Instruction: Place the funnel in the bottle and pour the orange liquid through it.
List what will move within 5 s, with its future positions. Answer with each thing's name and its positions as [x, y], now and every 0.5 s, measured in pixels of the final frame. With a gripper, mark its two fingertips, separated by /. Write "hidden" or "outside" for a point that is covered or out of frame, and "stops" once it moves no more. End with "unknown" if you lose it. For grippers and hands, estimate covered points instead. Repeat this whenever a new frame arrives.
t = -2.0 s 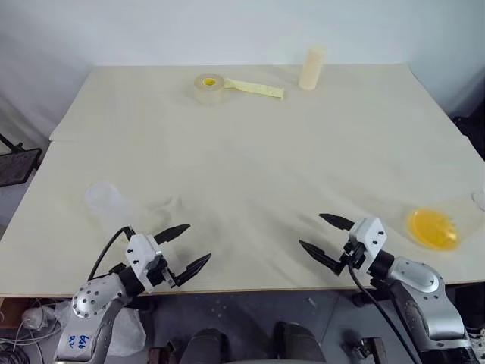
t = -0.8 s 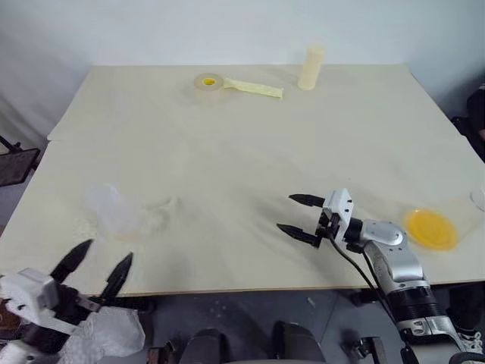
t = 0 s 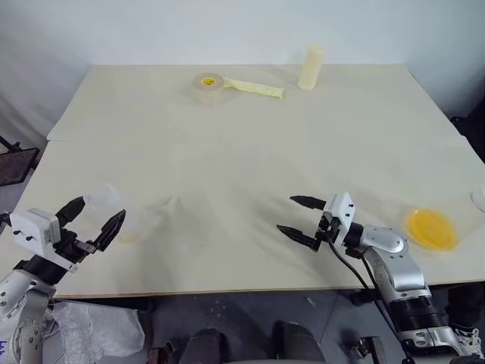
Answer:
translucent plastic conical bottle: [118, 213] [111, 193] [182, 151] [257, 175] [274, 192] stops
clear funnel: [161, 213] [161, 213] [161, 213] [161, 213] hidden hidden [167, 210] [167, 210] [167, 210] [173, 210] [179, 200]
left gripper: [86, 197]/[125, 210] [86, 174]/[112, 182] [171, 128]/[189, 144] [256, 152]/[266, 173] [272, 163]/[281, 193] [229, 166]/[244, 196] [142, 180]/[167, 206] [102, 231]/[136, 249] [159, 217]/[186, 238] [171, 209]/[188, 221] [175, 204]/[178, 206]
right gripper: [276, 225]/[289, 197] [283, 224]/[299, 197] [290, 235]/[304, 203] [298, 242]/[315, 211] [301, 243]/[321, 212] [304, 240]/[323, 209] [310, 244]/[323, 211] [308, 239]/[317, 206] [308, 237]/[317, 205] [309, 244]/[319, 211] [310, 243]/[321, 210]

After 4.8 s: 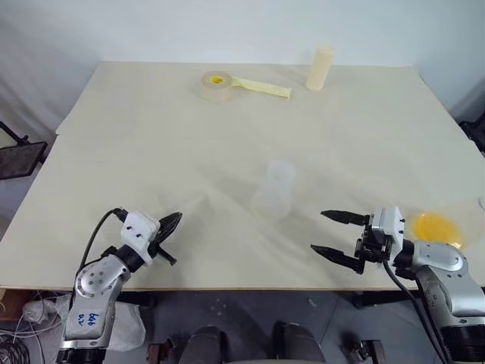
clear funnel: [182, 211] [175, 184] [213, 157] [251, 130] [271, 137] [278, 147] [283, 159] [284, 163] stops
left gripper: [179, 212]/[183, 214] [169, 192]/[172, 194] [200, 160]/[202, 163] [231, 129]/[233, 133] [254, 137]/[254, 141] [262, 145]/[261, 149] [268, 151]/[264, 161] [276, 116]/[260, 158] [232, 141]/[233, 178] [220, 177]/[226, 209] [224, 190]/[230, 222]
right gripper: [310, 246]/[321, 212] [310, 240]/[321, 207] [308, 224]/[322, 190] [305, 209]/[324, 174] [304, 208]/[326, 175] [305, 208]/[329, 176] [305, 210]/[330, 178] [309, 211]/[335, 181] [349, 210]/[384, 187] [421, 235]/[467, 218] [468, 232]/[483, 226]

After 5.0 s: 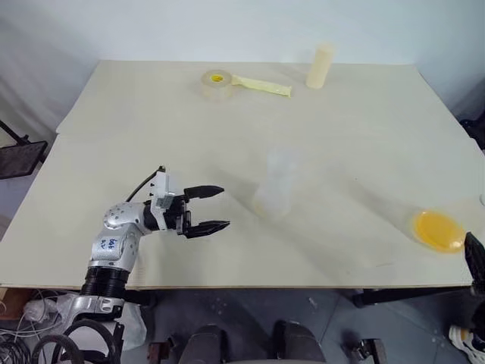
tall clear carafe: [461, 221] [461, 221] [461, 221] [454, 208] [394, 169] [342, 148] [344, 123] [345, 108] [341, 104] [341, 98] [342, 93]
left gripper: [224, 190]/[230, 222] [228, 193]/[236, 227] [230, 194]/[238, 228] [228, 190]/[237, 224] [224, 177]/[232, 211] [218, 170]/[224, 204] [217, 169]/[222, 203] [218, 169]/[222, 204] stops
right gripper: [468, 232]/[483, 226] [478, 207]/[483, 203] [476, 188]/[483, 186] [463, 171]/[483, 169] [386, 139]/[425, 127] [318, 133]/[347, 104] [300, 133]/[316, 100] [293, 133]/[301, 101] [289, 136]/[292, 105] [288, 137]/[289, 108] [289, 137]/[289, 109]

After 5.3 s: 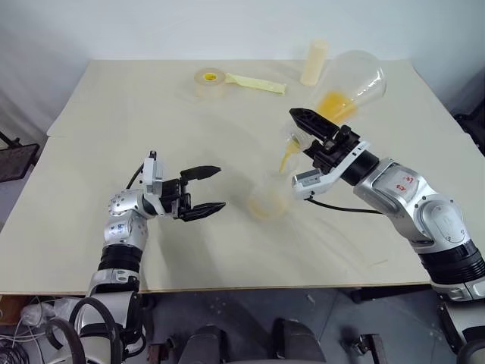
tall clear carafe: [342, 93] [341, 87] [340, 82] [340, 79] [340, 76] [340, 81] [360, 108] [391, 139] [386, 162] [386, 166] [388, 167]
left gripper: [221, 168]/[226, 204] [221, 168]/[226, 204] [221, 168]/[226, 204] [221, 168]/[226, 204] [222, 167]/[226, 203] [224, 165]/[228, 201] [226, 164]/[229, 199] [221, 162]/[227, 194] [212, 162]/[224, 188] [207, 167]/[218, 193] [201, 178]/[209, 209]
right gripper: [289, 137]/[289, 110] [288, 133]/[286, 109] [288, 131]/[286, 108] [288, 129]/[285, 109] [288, 127]/[285, 108] [288, 127]/[287, 104] [325, 118]/[342, 98] [380, 107]/[420, 102] [382, 125]/[424, 122] [368, 161]/[404, 149] [340, 235]/[359, 207]

